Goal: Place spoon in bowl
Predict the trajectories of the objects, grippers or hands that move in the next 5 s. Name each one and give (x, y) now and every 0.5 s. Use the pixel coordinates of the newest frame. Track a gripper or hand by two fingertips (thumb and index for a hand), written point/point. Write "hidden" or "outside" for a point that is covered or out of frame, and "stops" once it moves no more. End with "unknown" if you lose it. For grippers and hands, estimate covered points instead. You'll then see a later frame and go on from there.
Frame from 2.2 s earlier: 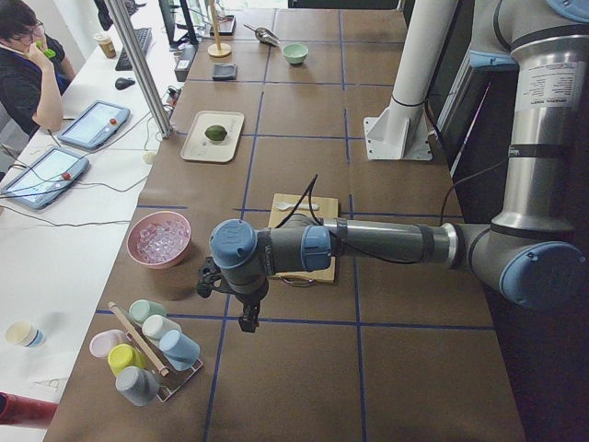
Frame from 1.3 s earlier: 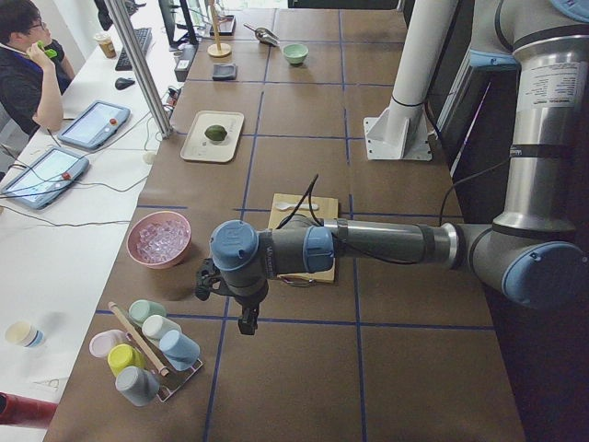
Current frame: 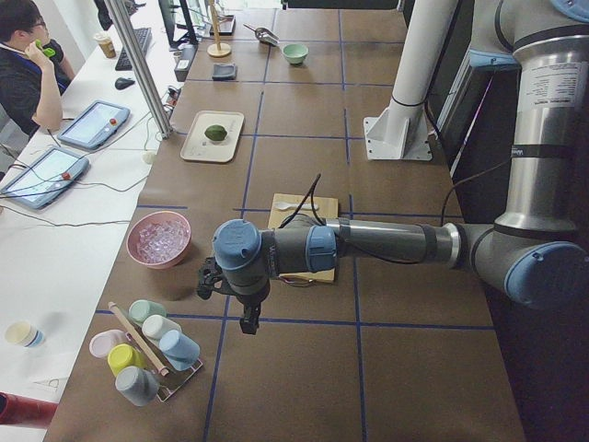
green bowl: (295, 54) (295, 54) (295, 54) (295, 55) (295, 55) (295, 53) (293, 56) (288, 69) (290, 88) (295, 109) (299, 126)
hand on the left: (28, 48)/(36, 40) (18, 48)/(26, 40) (13, 49)/(21, 41) (18, 48)/(27, 41) (24, 48)/(32, 41) (24, 48)/(32, 41) (21, 49)/(28, 41) (16, 50)/(22, 41) stops
robot's left gripper: (255, 326)/(263, 291) (256, 325)/(263, 290) (255, 322)/(263, 287) (254, 319)/(262, 284) (253, 317)/(262, 283) (255, 313)/(263, 279) (259, 310)/(267, 276) stops
robot's right gripper: (286, 12)/(284, 7) (287, 29)/(288, 25) (292, 43)/(292, 36) (296, 51)/(296, 45) (297, 54)/(297, 49) (298, 51)/(298, 51) (291, 50)/(291, 50) (289, 64)/(289, 63) (300, 100)/(301, 99) (304, 117)/(304, 117) (302, 121)/(302, 120)

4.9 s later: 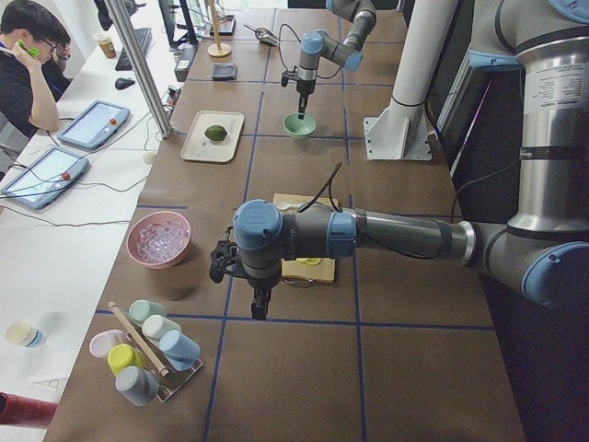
robot's left gripper: (263, 312)/(270, 278) (263, 312)/(270, 278) (258, 303)/(267, 270) (264, 243)/(270, 215) (282, 204)/(285, 180) (282, 205)/(284, 184) (283, 212)/(284, 193) (286, 214)/(288, 196) (292, 214)/(293, 197) (294, 217)/(295, 202) (294, 215)/(296, 201)
robot's right gripper: (302, 120)/(303, 120) (302, 122)/(302, 121) (296, 118)/(298, 111) (286, 89)/(288, 79) (283, 69)/(282, 58) (284, 53)/(282, 43) stops

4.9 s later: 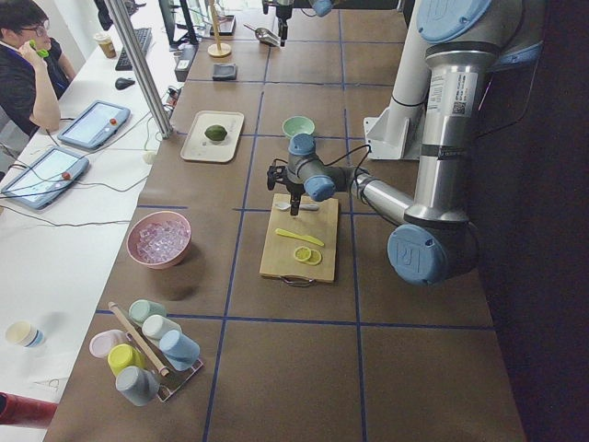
white spoon: (296, 206) (296, 206) (296, 206) (297, 205) (297, 203) (299, 177) (302, 145) (304, 122) (304, 124) stops
robot's left gripper: (294, 216)/(296, 202) (295, 215)/(296, 201) (296, 215)/(297, 202) (297, 212)/(297, 206) (298, 209)/(298, 206) (306, 185)/(307, 182) (304, 148)/(304, 145) (306, 121)/(306, 119) (307, 122)/(307, 119) (307, 123)/(307, 118) (305, 125)/(304, 111)
robot's right gripper: (284, 48)/(282, 39) (284, 48)/(282, 39) (284, 48)/(282, 39) (283, 47)/(282, 38) (283, 47)/(281, 38) (283, 47)/(281, 38) (284, 45)/(282, 36) (285, 37)/(283, 28) stops

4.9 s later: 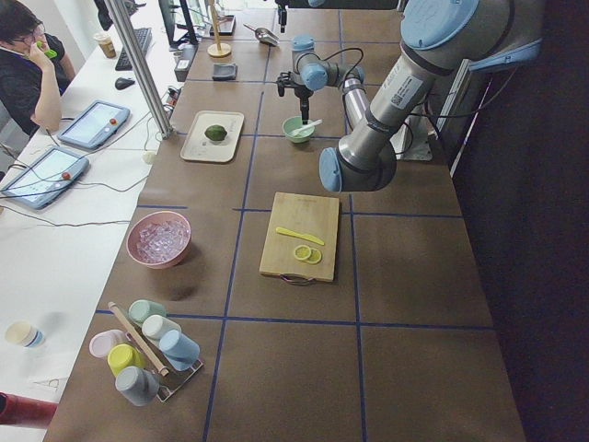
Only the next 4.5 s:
robot's left gripper: (306, 126)/(305, 112) (297, 135)/(299, 120) (273, 160)/(280, 143) (258, 199)/(268, 178) (242, 243)/(254, 218) (240, 312)/(254, 281) (259, 336)/(268, 303) stops
robot's right gripper: (284, 34)/(282, 26) (287, 27)/(284, 20) (292, 13)/(289, 6) (295, 10)/(294, 4) stops

